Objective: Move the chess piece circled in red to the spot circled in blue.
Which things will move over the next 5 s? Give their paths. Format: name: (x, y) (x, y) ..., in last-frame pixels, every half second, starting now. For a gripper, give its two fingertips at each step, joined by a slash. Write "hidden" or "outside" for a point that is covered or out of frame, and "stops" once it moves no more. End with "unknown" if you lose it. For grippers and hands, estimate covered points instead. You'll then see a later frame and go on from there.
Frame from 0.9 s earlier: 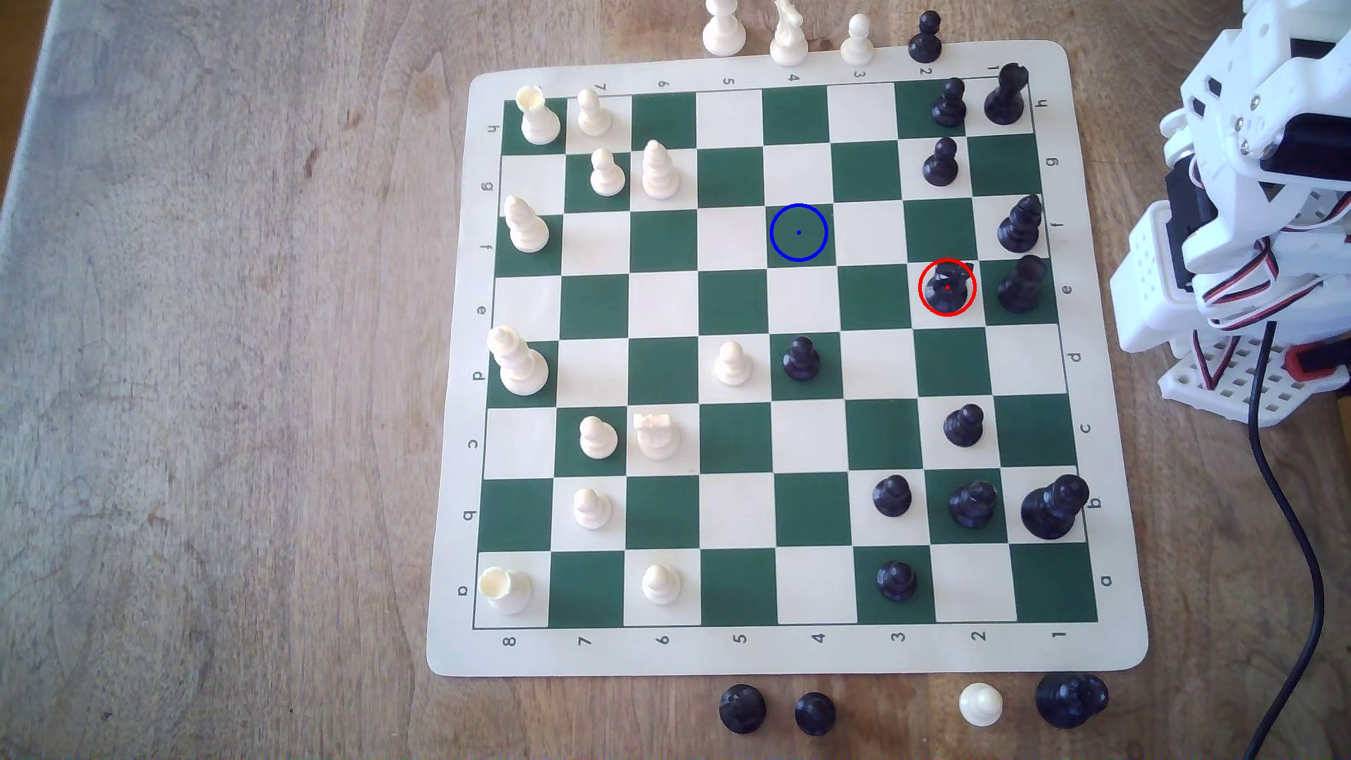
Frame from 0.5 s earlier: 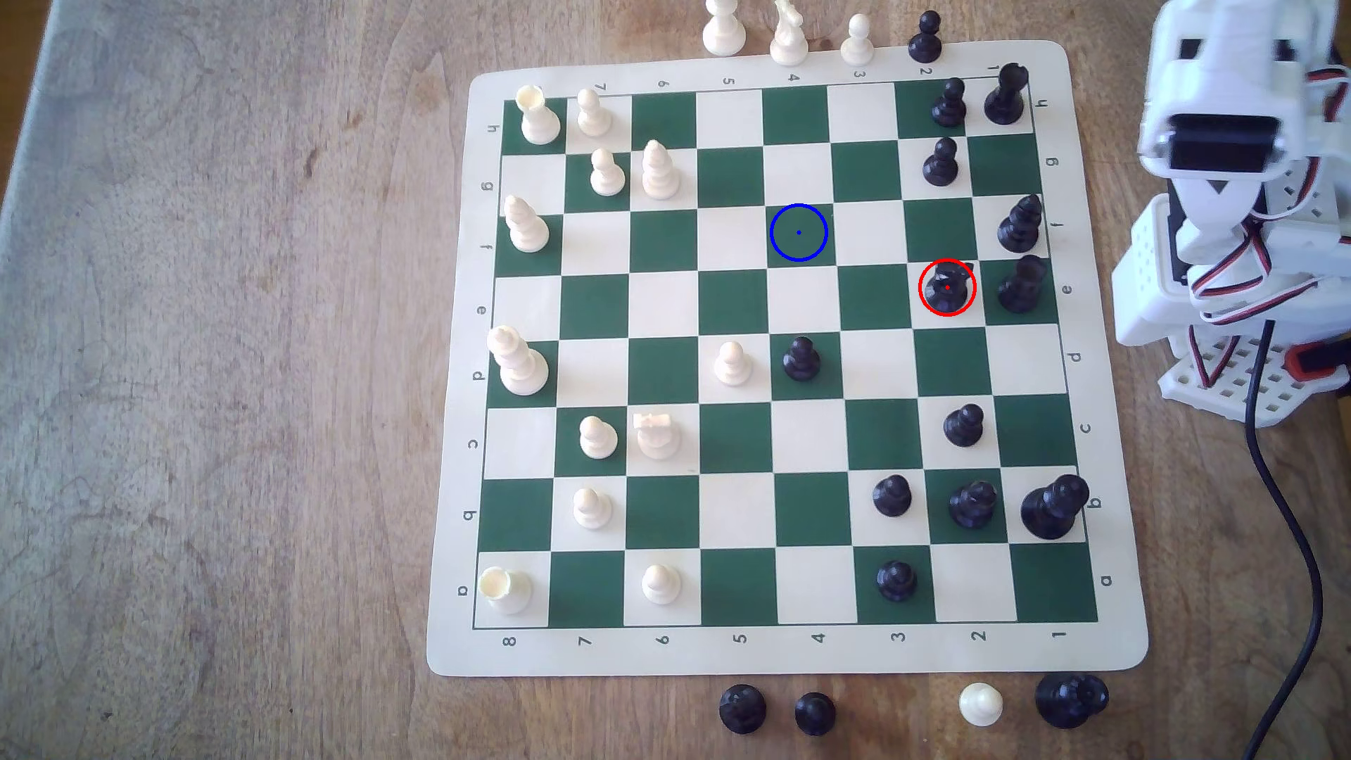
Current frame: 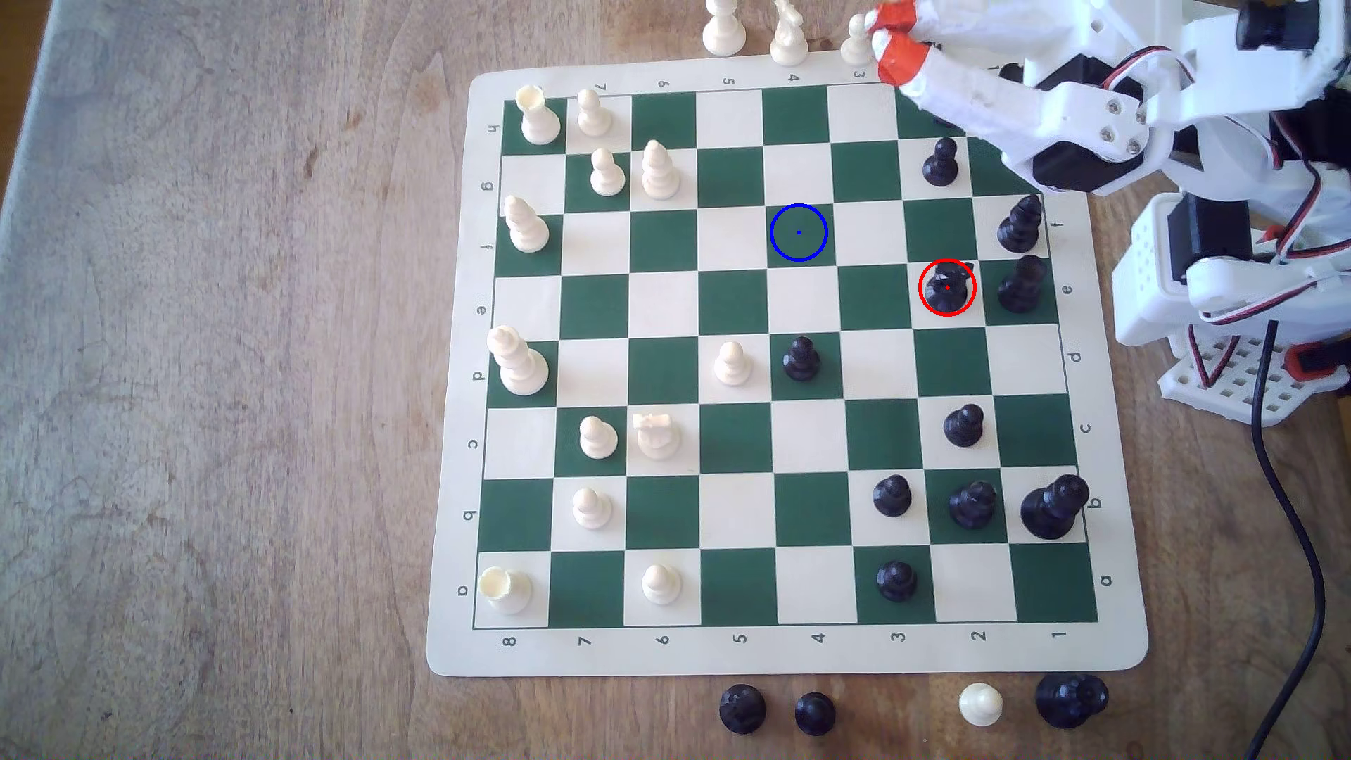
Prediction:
gripper: (861, 77)/(861, 77) (915, 165)/(915, 164) (932, 154)/(932, 118) (961, 184)/(959, 137) (965, 213)/(961, 164) (954, 234)/(948, 194) (944, 256)/(937, 220) (935, 275)/(928, 239) (939, 294)/(932, 258) (952, 294)/(947, 264) (939, 294)/(937, 286)

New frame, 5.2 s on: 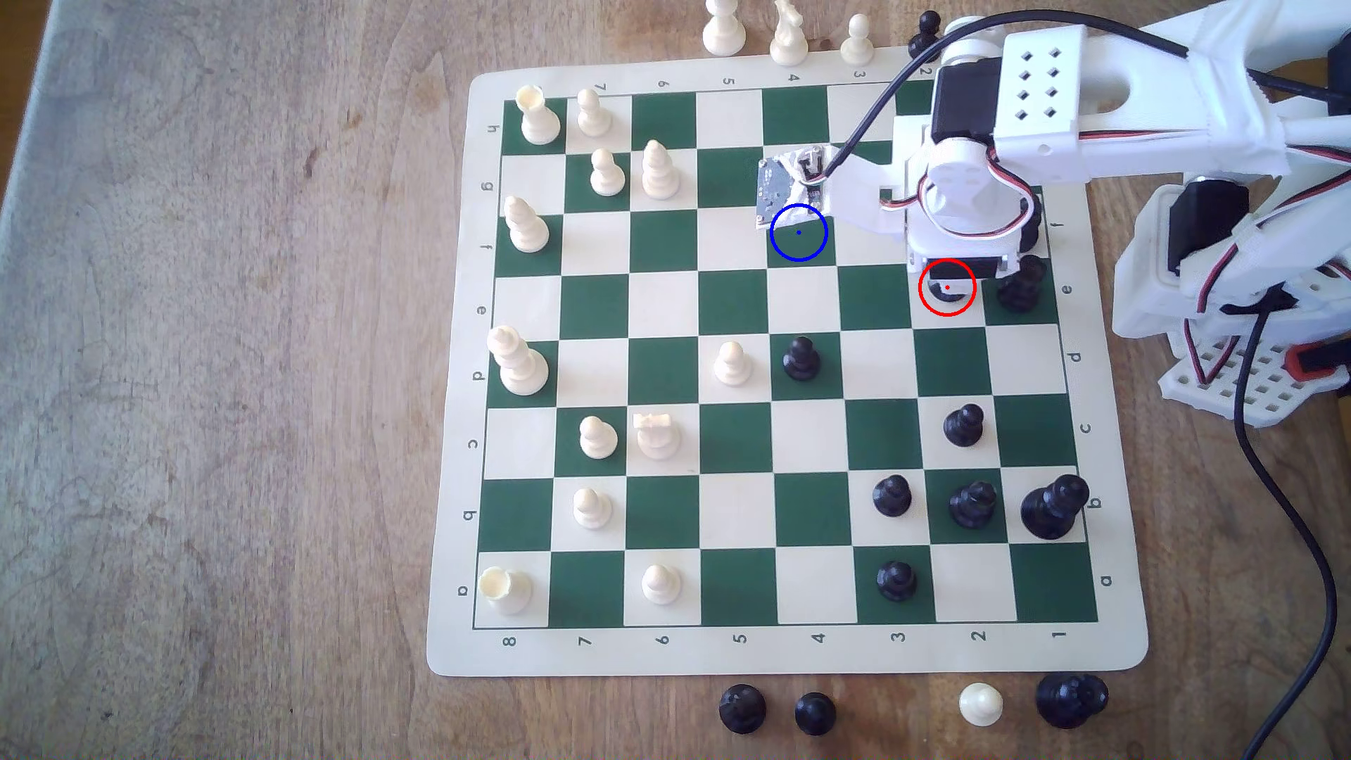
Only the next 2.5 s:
black chess knight: (950, 281) (905, 259) (828, 221) (798, 222) stops
gripper: (946, 297)/(945, 291) (907, 280)/(906, 274) (827, 240)/(827, 234) (797, 243)/(797, 238) (799, 255)/(799, 249) (797, 258)/(797, 252)

